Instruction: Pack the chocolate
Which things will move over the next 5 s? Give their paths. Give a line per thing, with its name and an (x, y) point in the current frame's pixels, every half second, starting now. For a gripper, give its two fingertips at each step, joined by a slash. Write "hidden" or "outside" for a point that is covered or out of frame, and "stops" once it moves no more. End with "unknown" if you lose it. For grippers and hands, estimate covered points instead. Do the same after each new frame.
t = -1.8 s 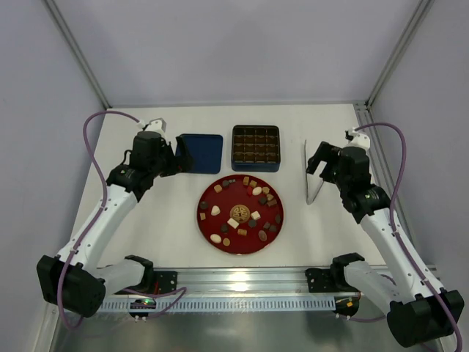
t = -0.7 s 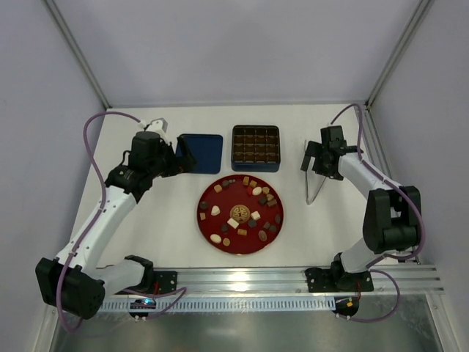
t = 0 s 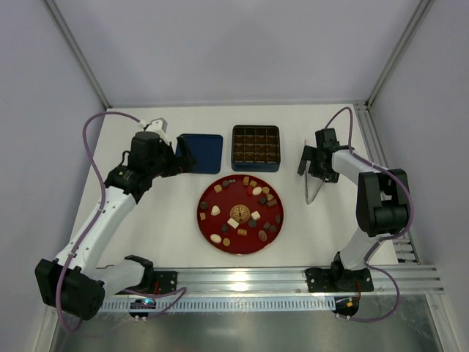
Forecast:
metal tongs: (316, 170) (314, 169) (313, 166) (313, 161) (313, 156) (305, 158) (289, 174) (277, 202) (274, 217) (273, 224) (273, 226)
robot's right gripper: (303, 174)/(325, 181) (304, 176)/(321, 181) (305, 175)/(317, 179) (306, 164)/(319, 168) (307, 163)/(320, 166) (302, 163)/(314, 165) (285, 174)/(296, 174) (269, 208)/(279, 206) (270, 222)/(280, 220) (269, 227)/(278, 224) (268, 230)/(278, 227)

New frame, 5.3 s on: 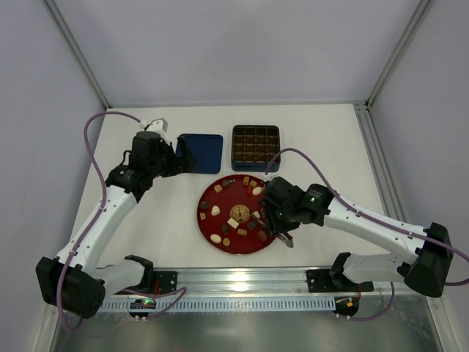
metal tongs: (273, 227) (272, 224) (268, 213) (266, 170) (254, 140) (250, 135) (250, 136) (250, 136) (257, 149) (269, 185) (277, 209)
white square chocolate: (256, 215) (256, 212) (252, 201) (252, 158) (244, 130) (241, 126) (240, 130) (239, 134) stops
robot's right gripper: (269, 232)/(278, 229) (269, 230)/(277, 228) (265, 218)/(272, 216) (263, 173)/(270, 172) (249, 139)/(256, 139) (248, 141)/(254, 140) (246, 142)/(254, 142) (246, 142)/(254, 142) (256, 147)/(266, 147) (267, 202)/(277, 200) (274, 215)/(283, 213)

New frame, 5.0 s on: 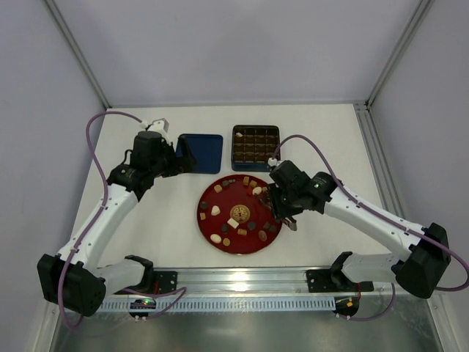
metal tongs: (277, 210) (277, 212) (276, 214) (276, 214) (274, 211) (271, 195) (265, 162) (259, 134) (261, 134) (263, 135) (269, 143)
dark square chocolate: (262, 201) (262, 201) (262, 201) (262, 201) (261, 198) (256, 183) (252, 151) (249, 124) (251, 125) (251, 132) (250, 134)
robot's right gripper: (274, 215)/(283, 213) (273, 216)/(283, 214) (272, 219)/(281, 216) (271, 219)/(280, 217) (272, 217)/(279, 215) (269, 205)/(275, 203) (266, 159)/(273, 159) (257, 138)/(264, 138) (258, 139)/(265, 139) (257, 140)/(265, 140) (266, 144)/(274, 144)

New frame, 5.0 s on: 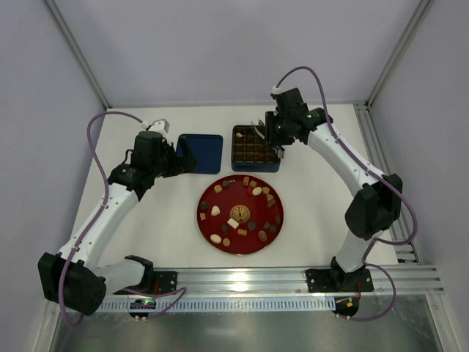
metal tongs: (268, 138) (273, 191) (285, 218) (284, 218) (281, 217) (279, 218) (278, 213) (275, 209) (269, 218) stops
brown rectangular chocolate: (272, 203) (272, 203) (272, 203) (272, 203) (271, 203) (270, 202) (267, 201) (263, 202) (259, 206) stops
robot's right gripper: (265, 143)/(273, 143) (271, 196)/(280, 195) (281, 221)/(290, 222) (279, 221)/(290, 222) (276, 220)/(287, 220) (275, 220)/(284, 220) (275, 217)/(283, 217) (272, 212)/(280, 212) (266, 221)/(273, 220) stops

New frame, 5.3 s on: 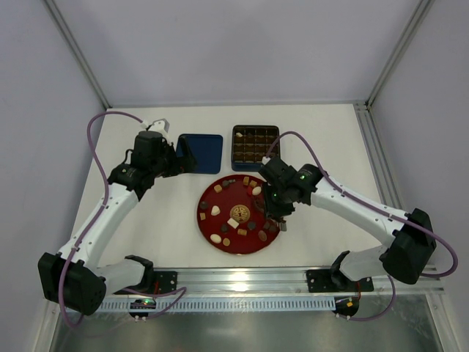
metal tongs: (269, 215) (272, 187) (275, 148) (271, 134) (272, 134) (273, 135) (273, 138) (273, 151) (274, 164) (270, 177) (267, 190)
brown rectangular chocolate: (258, 204) (261, 177) (266, 138) (262, 123) (263, 125) (264, 127) (262, 133) stops
robot's right gripper: (266, 218)/(273, 217) (270, 192)/(276, 192) (271, 146)/(276, 146) (269, 137)/(274, 137) (269, 138)/(274, 139) (268, 140)/(274, 140) (267, 140)/(275, 140) (267, 138)/(275, 138) (267, 168)/(275, 167) (258, 200)/(266, 198) (259, 203)/(267, 202)

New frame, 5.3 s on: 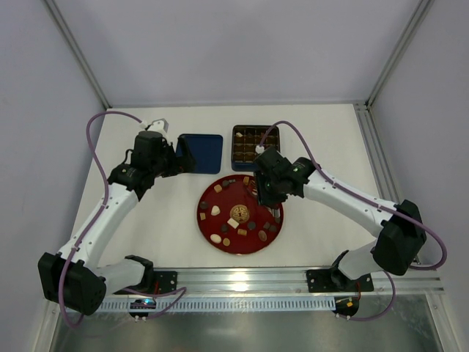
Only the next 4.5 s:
metal tongs: (265, 198) (264, 200) (264, 201) (264, 200) (263, 192) (267, 171) (279, 134) stops
red chocolate: (249, 191) (249, 191) (250, 190) (250, 188) (250, 181) (254, 160) (269, 121) (273, 123) stops
robot's right gripper: (259, 204)/(267, 202) (258, 204)/(267, 203) (260, 204)/(266, 204) (261, 204)/(266, 203) (261, 196)/(266, 195) (265, 177)/(270, 177) (275, 136)/(280, 137) (279, 136)/(284, 137) stops

